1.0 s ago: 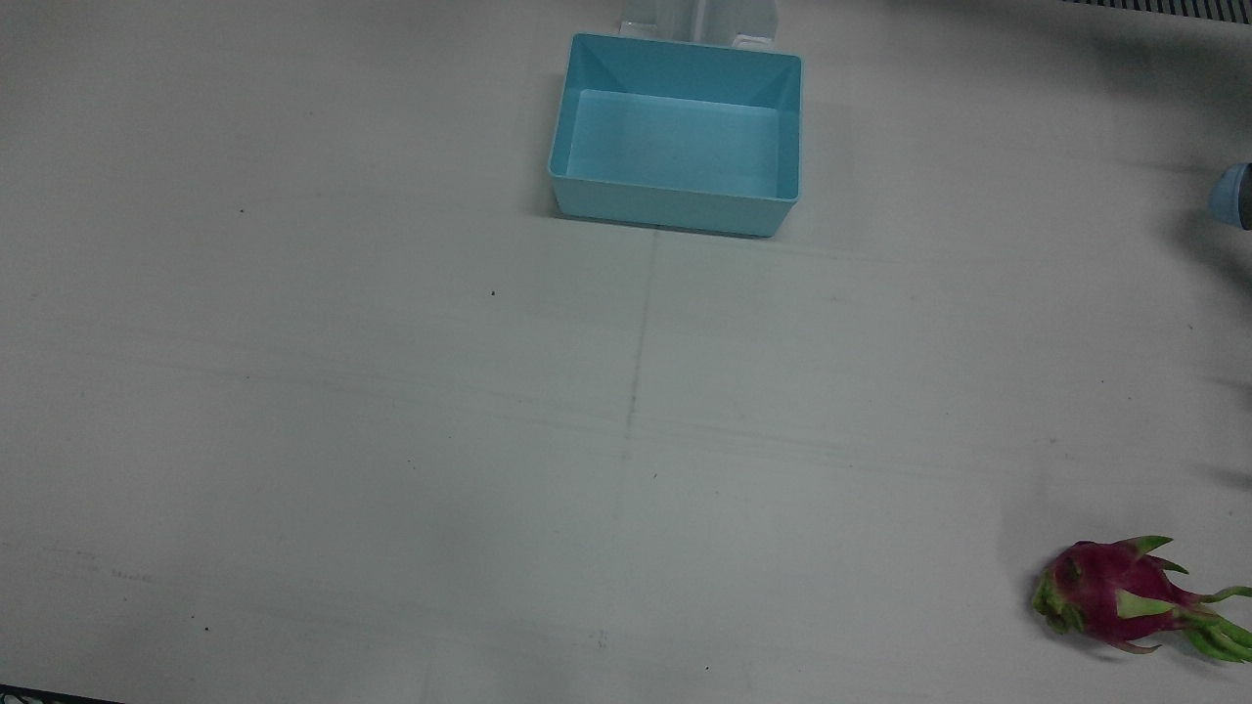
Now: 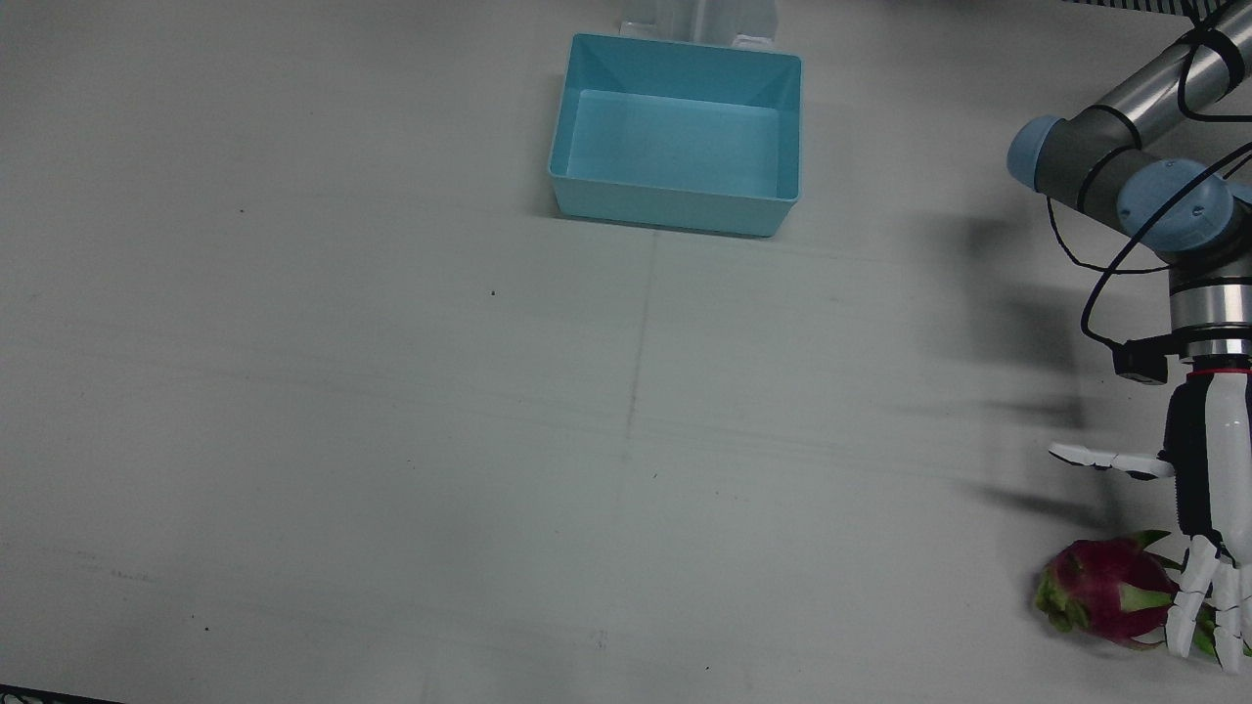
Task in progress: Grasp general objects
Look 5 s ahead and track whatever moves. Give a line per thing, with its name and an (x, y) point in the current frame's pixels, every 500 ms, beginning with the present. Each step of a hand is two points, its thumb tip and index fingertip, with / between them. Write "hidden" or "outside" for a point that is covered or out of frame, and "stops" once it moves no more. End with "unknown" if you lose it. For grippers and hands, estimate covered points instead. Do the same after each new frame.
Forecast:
dragon fruit: (1131, 596) (1131, 596) (1131, 596) (1131, 596) (1131, 596) (1131, 596) (1132, 596) (1132, 596) (1133, 594) (1132, 585) (1127, 566)
white five-fingered robot hand: (1052, 450)/(1178, 651) (1043, 459)/(1176, 661) (1033, 469)/(1166, 667) (1023, 477)/(1151, 670) (1017, 488)/(1141, 676) (1022, 504)/(1140, 681) (1035, 526)/(1132, 676) (1049, 548)/(1124, 672) (1060, 564)/(1117, 661) (1068, 566)/(1112, 638) (1083, 559)/(1121, 627)

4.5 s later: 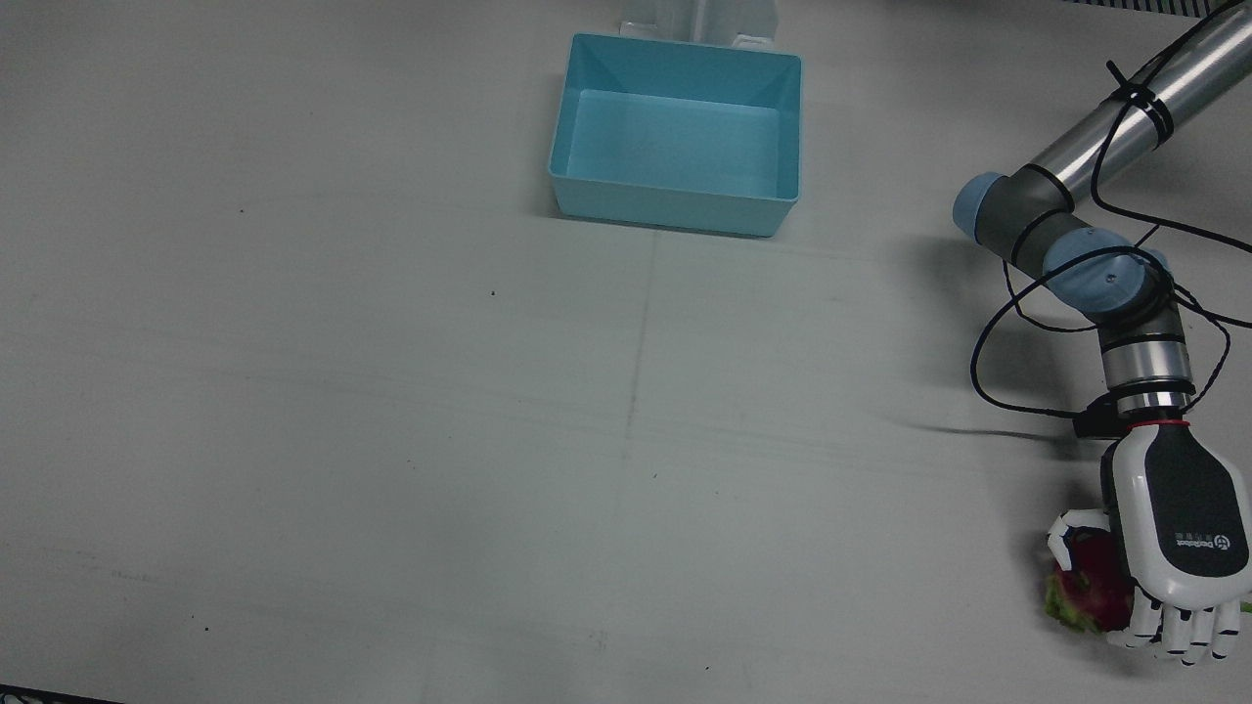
dragon fruit: (1133, 587) (1128, 568) (1123, 549) (1103, 522) (1008, 455) (913, 387) (825, 295) (737, 202) (688, 134) hidden hidden
white five-fingered robot hand: (1066, 567)/(1111, 639) (1081, 560)/(1120, 628) (1097, 552)/(1129, 617) (1093, 532)/(1116, 595) (998, 455)/(996, 519) (903, 378)/(875, 442) (811, 271)/(783, 338) (718, 163)/(692, 231) (673, 84)/(642, 157) (669, 44)/(605, 134) (674, 15)/(567, 127)

